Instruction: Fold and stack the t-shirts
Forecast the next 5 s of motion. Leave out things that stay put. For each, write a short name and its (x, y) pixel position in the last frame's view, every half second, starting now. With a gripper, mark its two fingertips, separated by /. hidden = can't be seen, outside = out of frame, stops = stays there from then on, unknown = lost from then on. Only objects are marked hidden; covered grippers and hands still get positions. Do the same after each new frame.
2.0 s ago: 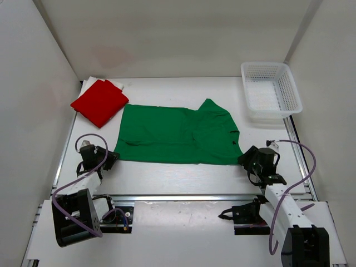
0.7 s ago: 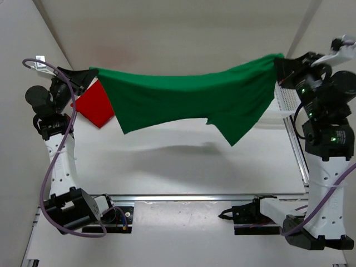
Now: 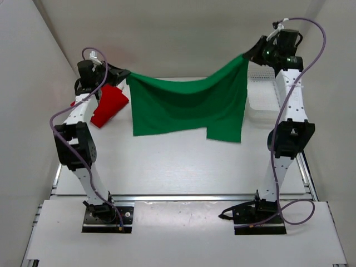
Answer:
green t-shirt: (189, 105) (188, 62) (185, 107) (183, 121) (182, 126) (182, 131) (181, 137) stops
robot's left gripper: (129, 72)/(129, 72) (118, 54)/(118, 54) (131, 118)/(131, 118) (120, 132)/(120, 132) (111, 162)/(113, 159) (131, 146)/(132, 146) (135, 114)/(135, 114) (123, 113)/(127, 110) (123, 110)/(127, 108) (128, 110)/(130, 108) (127, 111)/(127, 111)
robot's right gripper: (244, 56)/(245, 56) (258, 42)/(259, 43) (232, 121)/(233, 121) (242, 145)/(243, 146) (245, 159)/(247, 161) (237, 144)/(238, 145) (205, 140)/(206, 140) (202, 140)/(203, 140) (200, 141)/(200, 141) (199, 138)/(200, 138) (205, 120)/(211, 122)

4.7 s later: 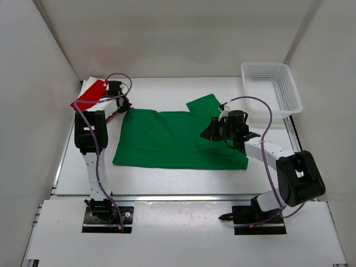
green t-shirt: (181, 137) (181, 137) (181, 137) (181, 137) (181, 137) (181, 139) (180, 144) (181, 148) stops
robot's left gripper: (128, 109)/(128, 109) (126, 110)/(126, 110) (130, 106)/(130, 106) (131, 108)/(131, 108) (129, 110)/(129, 110) (123, 112)/(123, 112) (116, 117)/(116, 117) (116, 130)/(116, 130) (116, 130)/(117, 129) (139, 138)/(139, 138) (142, 139)/(142, 139)
robot's right gripper: (200, 134)/(201, 134) (210, 106)/(216, 107) (212, 94)/(218, 95) (211, 96)/(213, 96) (213, 93)/(214, 93) (229, 101)/(230, 101) (235, 124)/(236, 125) (237, 148)/(238, 149) (232, 145)/(233, 145) (204, 138)/(210, 138) (206, 135)/(211, 134)

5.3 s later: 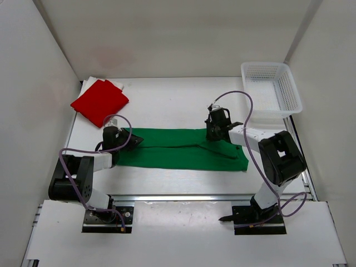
green t-shirt: (181, 149) (181, 149) (181, 152) (181, 152) (180, 149) (181, 149) (182, 149) (182, 149) (177, 133) (174, 130) (173, 130)
robot's left gripper: (142, 139)/(143, 139) (146, 138)/(146, 138) (146, 134)/(146, 134) (149, 133)/(149, 133) (132, 136)/(132, 136) (142, 130)/(142, 129) (156, 141)/(157, 140) (172, 143)/(172, 142) (160, 145)/(161, 145) (154, 150)/(155, 149) (163, 156)/(165, 156)
robot's right gripper: (207, 138)/(208, 138) (205, 151)/(207, 151) (207, 153)/(211, 153) (231, 134)/(236, 136) (237, 133)/(238, 134) (235, 129)/(239, 131) (232, 155)/(233, 155) (220, 141)/(221, 141) (198, 99)/(199, 99) (198, 70)/(200, 70) (221, 114)/(222, 114)

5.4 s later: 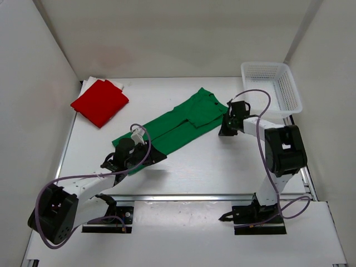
green t-shirt: (171, 130) (174, 124) (177, 123) (177, 122) (184, 125) (193, 129) (193, 129) (191, 130) (189, 127) (189, 122) (189, 121)
robot's left gripper: (165, 157)/(166, 156) (164, 153)/(166, 153) (159, 149)/(161, 149) (156, 149)/(158, 148) (160, 155)/(162, 154) (161, 170)/(167, 170) (169, 171)/(172, 172) (165, 182)/(165, 182) (167, 149)/(167, 149) (169, 123)/(169, 123) (166, 120)/(170, 118)
robot's right gripper: (219, 134)/(220, 134) (211, 103)/(212, 103) (190, 128)/(195, 127) (167, 150)/(172, 150) (198, 149)/(199, 150) (210, 169)/(215, 170) (209, 177)/(212, 178) (207, 185)/(208, 185) (210, 152)/(211, 153) (211, 124)/(212, 124) (210, 119)/(214, 121)

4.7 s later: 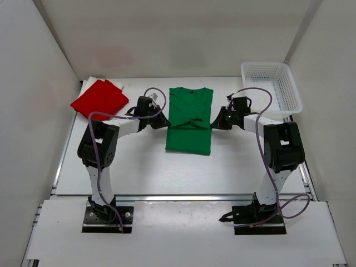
green t-shirt: (189, 121) (189, 121) (189, 123) (189, 124) (188, 125) (184, 135) (182, 144) (182, 134) (182, 129) (181, 130) (180, 132)
robot's left gripper: (170, 124)/(170, 124) (168, 120)/(171, 118) (173, 150)/(174, 149) (163, 149)/(167, 148) (164, 153)/(168, 152) (166, 158)/(166, 158) (156, 167)/(156, 167) (163, 116)/(163, 116) (160, 110)/(162, 108) (170, 129)/(172, 128) (165, 142)/(167, 141)
robot's right gripper: (211, 126)/(212, 126) (210, 118)/(211, 118) (201, 149)/(202, 149) (205, 153)/(210, 153) (206, 156)/(209, 157) (204, 160)/(205, 160) (204, 171)/(205, 171) (208, 119)/(209, 119) (205, 111)/(209, 113) (194, 135)/(195, 135) (197, 142)/(198, 142)

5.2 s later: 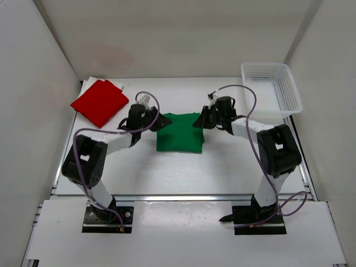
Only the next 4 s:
green t-shirt: (180, 132) (180, 132) (180, 132) (180, 132) (185, 125) (129, 105) (100, 98) (97, 100) (97, 100)
robot's left gripper: (169, 123)/(171, 122) (162, 117)/(163, 116) (151, 116)/(157, 112) (156, 132)/(163, 128) (174, 119)/(174, 119) (126, 75)/(126, 75) (92, 121)/(94, 107) (103, 120)/(109, 107) (143, 146)/(155, 140)
robot's right gripper: (193, 125)/(194, 126) (193, 119)/(193, 120) (189, 115)/(195, 116) (191, 117)/(196, 119) (193, 124)/(198, 126) (193, 131)/(197, 133) (184, 140)/(189, 140) (181, 145)/(193, 145) (187, 151)/(199, 151)

